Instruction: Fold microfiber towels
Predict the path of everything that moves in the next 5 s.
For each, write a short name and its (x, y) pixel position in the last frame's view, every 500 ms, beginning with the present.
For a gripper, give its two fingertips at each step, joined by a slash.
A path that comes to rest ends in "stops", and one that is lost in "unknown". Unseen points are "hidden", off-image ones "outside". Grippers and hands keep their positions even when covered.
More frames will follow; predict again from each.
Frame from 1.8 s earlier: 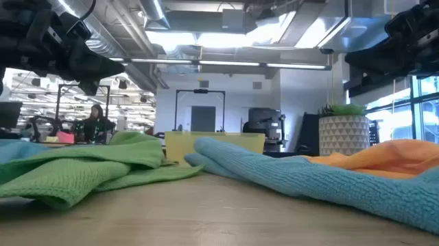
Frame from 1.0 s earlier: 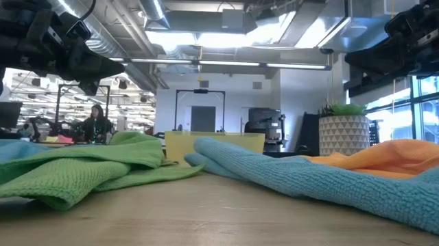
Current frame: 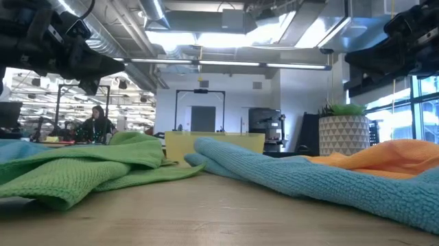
blue microfiber towel: (21, 152) (21, 152) (21, 152) (21, 152) (21, 152) (38, 153) (75, 156) (128, 158) (137, 159) stops
green microfiber towel: (88, 169) (88, 169) (88, 169) (88, 169) (88, 169) (144, 165) (245, 159) (306, 155) (314, 154) stops
blue microfiber towel with white tag: (328, 183) (328, 183) (328, 183) (328, 183) (328, 183) (340, 184) (364, 182) (379, 167) stops
orange microfiber towel: (390, 161) (390, 161) (390, 161) (390, 161) (390, 161) (394, 160) (407, 159) (426, 158) stops
robot's left gripper: (123, 68)/(123, 68) (127, 47)/(127, 46) (136, 63)/(131, 60) (66, 69)/(61, 64) (21, 63)/(15, 57) (10, 73)/(1, 69) outside outside (34, 56)/(24, 52) (86, 83)/(82, 85) (140, 128)/(136, 125)
robot's right gripper: (345, 56)/(344, 57) (342, 41)/(341, 42) (332, 45)/(326, 55) (274, 40)/(266, 51) (145, 100)/(146, 103) (113, 170)/(121, 166) (287, 176)/(280, 172) (347, 144)/(340, 137) (228, 99)/(227, 102) (226, 147)/(226, 149) (241, 155)/(238, 156)

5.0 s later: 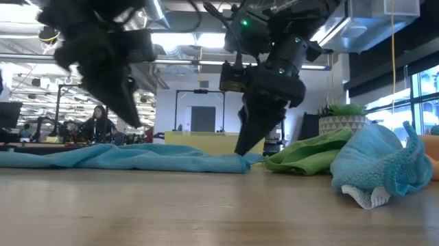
blue microfiber towel: (137, 159) (137, 159) (139, 159) (139, 159) (152, 150) (158, 143) (156, 150) (155, 153) (150, 157) (144, 161) (143, 162)
robot's left gripper: (140, 128)/(136, 125) (190, 127)/(187, 123) (221, 170)/(220, 169) (221, 162)/(221, 163) (219, 136)/(219, 137) (214, 114)/(214, 114) (202, 129)/(202, 129) (204, 131)/(204, 131) (204, 131)/(203, 131) (206, 168)/(204, 169) (209, 161)/(208, 162)
robot's right gripper: (241, 155)/(238, 156) (275, 164)/(267, 163) (298, 137)/(290, 134) (326, 147)/(319, 142) (324, 146)/(318, 141) (281, 124)/(279, 121) (270, 166)/(265, 161) (274, 158)/(268, 154) (275, 159)/(269, 154) (280, 162)/(273, 157) (283, 165)/(276, 159)

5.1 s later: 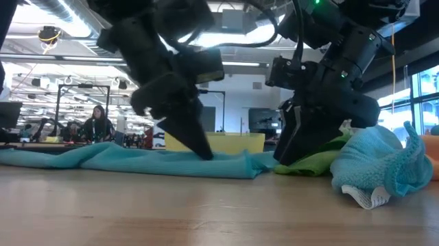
blue microfiber towel: (143, 162) (145, 159) (143, 157) (141, 155) (137, 155) (125, 159) (113, 162) (109, 165) (107, 169) stops
robot's left gripper: (208, 157)/(208, 158) (195, 140)/(195, 140) (124, 136)/(124, 136) (108, 129)/(108, 129) (110, 128)/(110, 128) (62, 155)/(62, 155) (27, 161)/(27, 161) outside outside outside outside
robot's right gripper: (284, 165)/(277, 159) (280, 164)/(275, 157) (265, 154)/(257, 149) (223, 137)/(228, 149) (184, 149)/(191, 161) (175, 143)/(175, 143) (186, 137)/(186, 136) (195, 145)/(197, 143) (227, 131)/(225, 125) (263, 161)/(246, 146) (285, 178)/(265, 165)

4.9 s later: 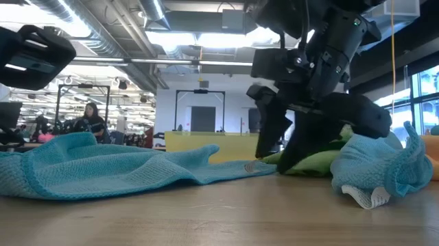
blue microfiber towel: (106, 169) (104, 171) (106, 171) (107, 171) (108, 172) (125, 161) (127, 141) (121, 120) (120, 114) (118, 109) (134, 123)
robot's left gripper: outside (36, 158)/outside (52, 153)/outside (52, 198)/outside (7, 199)/(4, 199) (9, 127)/(8, 127) outside (62, 29)/(62, 29) (73, 48)/(73, 48) (68, 29)/(68, 29) outside
robot's right gripper: (281, 173)/(260, 160) (281, 181)/(262, 168) (277, 181)/(259, 170) (274, 178)/(261, 174) (283, 179)/(282, 178) (286, 149)/(286, 149) (295, 120)/(294, 120) (250, 91)/(250, 91) (240, 90)/(240, 90) (232, 75)/(232, 75) (295, 95)/(294, 94)

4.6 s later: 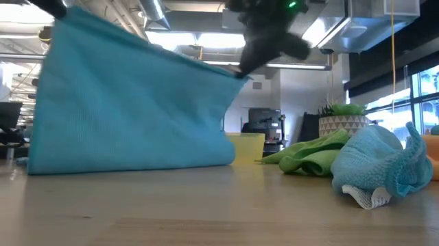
blue microfiber towel: (118, 108) (139, 127) (159, 146) (180, 165) (181, 166) (185, 166) (177, 171) (168, 178) (146, 179) (123, 180) (112, 179)
robot's left gripper: (58, 13)/(58, 13) outside (45, 45)/(43, 44) (98, 140)/(91, 146) (122, 144)/(117, 149) (162, 113)/(158, 114) (117, 202)/(105, 210) outside outside outside outside
robot's right gripper: (240, 79)/(240, 79) (304, 94)/(303, 94) (302, 89)/(301, 89) (303, 109)/(303, 109) (300, 116)/(297, 115) (316, 107)/(309, 99) (310, 102)/(304, 92) (271, 114)/(266, 110) (233, 140)/(225, 133) (211, 169)/(206, 158) (199, 157)/(197, 150)

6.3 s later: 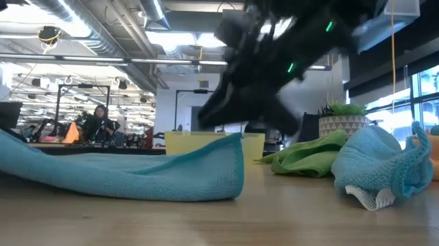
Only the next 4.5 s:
blue microfiber towel: (127, 173) (142, 175) (151, 176) (151, 176) (151, 176) (151, 176) (151, 176) (148, 175) (139, 172) (134, 169)
robot's left gripper: outside outside outside (8, 88)/outside (16, 140)/outside outside outside outside outside outside
robot's right gripper: (201, 125)/(199, 117) (258, 92)/(238, 112) (270, 125)/(247, 141) (273, 130)/(251, 142) (269, 122)/(249, 131) (261, 172)/(241, 165) (253, 171)/(237, 164) (246, 186)/(232, 177) (241, 183)/(239, 181) (230, 137)/(230, 136)

